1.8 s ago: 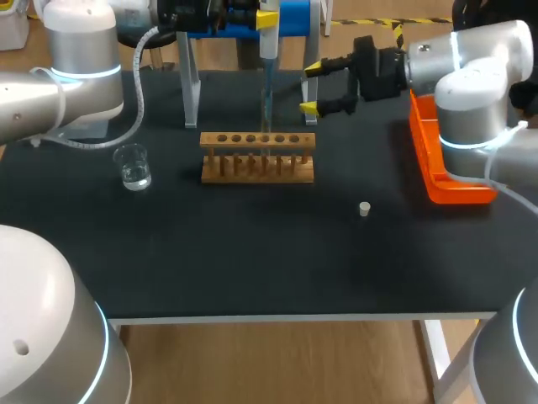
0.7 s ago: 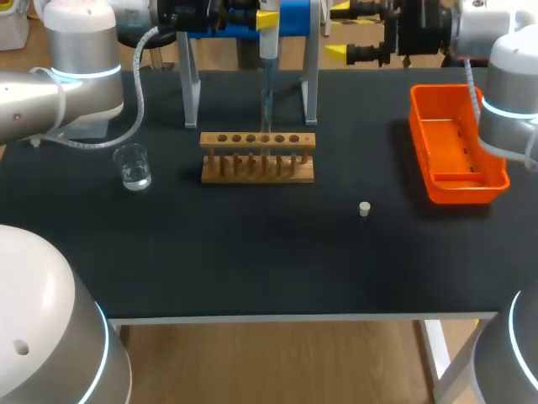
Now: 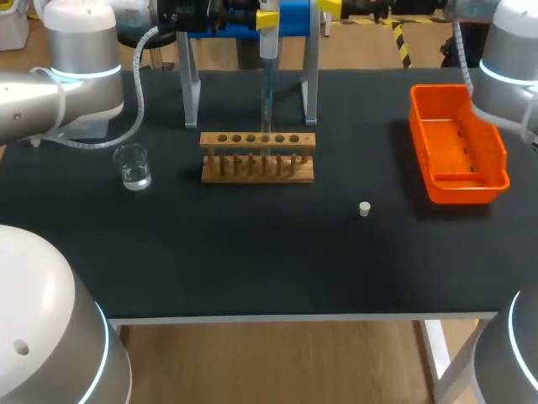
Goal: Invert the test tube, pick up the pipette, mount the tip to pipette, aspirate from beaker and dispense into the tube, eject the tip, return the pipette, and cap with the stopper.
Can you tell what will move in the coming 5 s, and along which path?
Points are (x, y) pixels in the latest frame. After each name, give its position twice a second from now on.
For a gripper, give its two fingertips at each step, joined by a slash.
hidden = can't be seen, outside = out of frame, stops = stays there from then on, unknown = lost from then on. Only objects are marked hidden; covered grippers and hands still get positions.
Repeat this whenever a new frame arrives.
robot's right gripper: (314, 0)/outside outside outside outside outside outside outside outside outside outside (336, 58)/(330, 26)

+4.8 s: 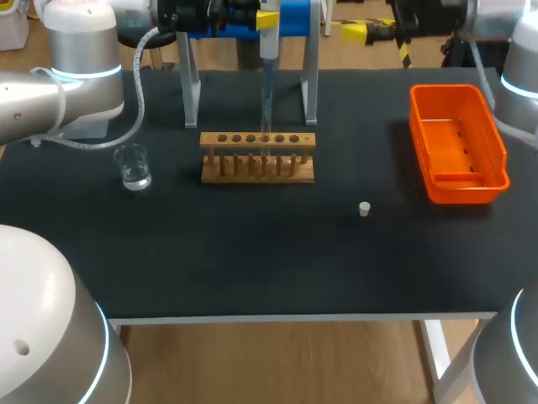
robot's right gripper: (338, 32)/(332, 1) (314, 89)/(307, 59) (282, 105)/(275, 77) (266, 110)/(261, 82) (257, 123)/(256, 94) (256, 128)/(257, 98) (252, 130)/(255, 100) (248, 132)/(251, 101) stops

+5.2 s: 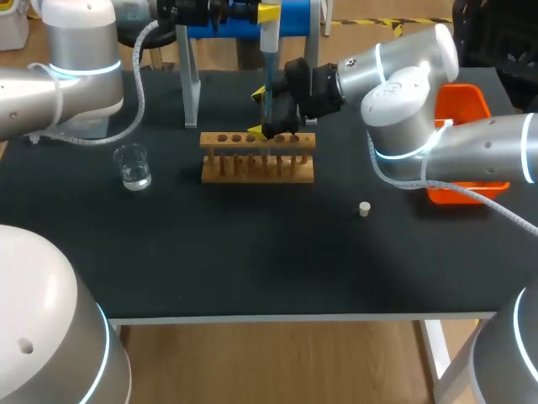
white and blue pipette: (269, 32) (269, 28) (271, 22) (275, 16) (278, 9) (272, 5) (239, 22) (221, 62) (231, 95) (260, 108) (266, 113)
robot's left gripper: (281, 1)/(280, 8) outside/(280, 3) outside outside outside outside outside (220, 27)/(221, 37) (241, 65)/(242, 75) (269, 79)/(270, 89) (275, 84)/(276, 93)

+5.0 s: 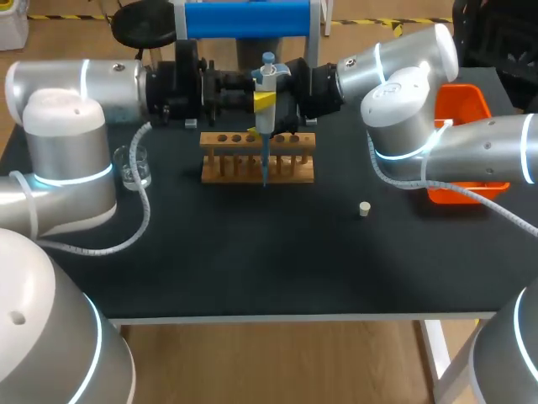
robot's right gripper: (247, 132)/(250, 102) (247, 132)/(250, 101) (247, 132)/(250, 101) (254, 126)/(257, 95) (284, 120)/(287, 90) (304, 117)/(302, 85) (313, 121)/(308, 89) (300, 132)/(294, 100) (278, 135)/(273, 102) (260, 134)/(256, 101) (249, 132)/(245, 102)

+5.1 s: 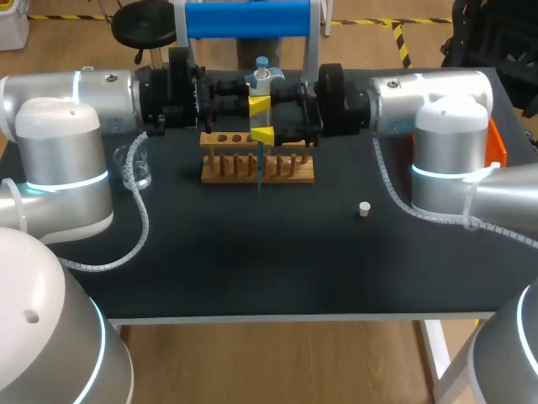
white and blue pipette: (261, 117) (261, 117) (262, 117) (268, 116) (302, 106) (348, 91) (382, 82) (393, 80) (405, 77) (433, 68) (470, 58)
robot's left gripper: (268, 88)/(270, 97) (268, 88)/(270, 97) (269, 89)/(271, 98) (267, 83)/(272, 104) (266, 77)/(273, 110) stops
robot's right gripper: (248, 132)/(244, 103) (244, 126)/(242, 109) (244, 122)/(243, 113) (246, 122)/(245, 112) (284, 111)/(281, 102) (332, 96)/(329, 86) (374, 84)/(371, 75) (378, 84)/(374, 75) (381, 84)/(378, 74) (417, 72)/(414, 63) (457, 60)/(454, 51)

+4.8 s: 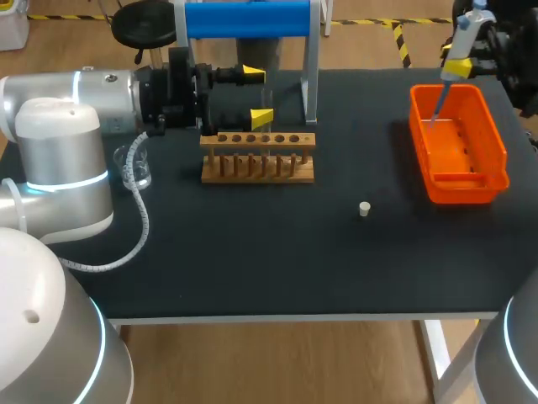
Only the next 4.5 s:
white and blue pipette: (457, 59) (489, 58) (503, 62) (509, 66) stops
robot's right gripper: (441, 64)/(438, 55) (477, 60)/(474, 51) (492, 65)/(488, 56) (498, 68)/(494, 60) (499, 71)/(495, 62) stops

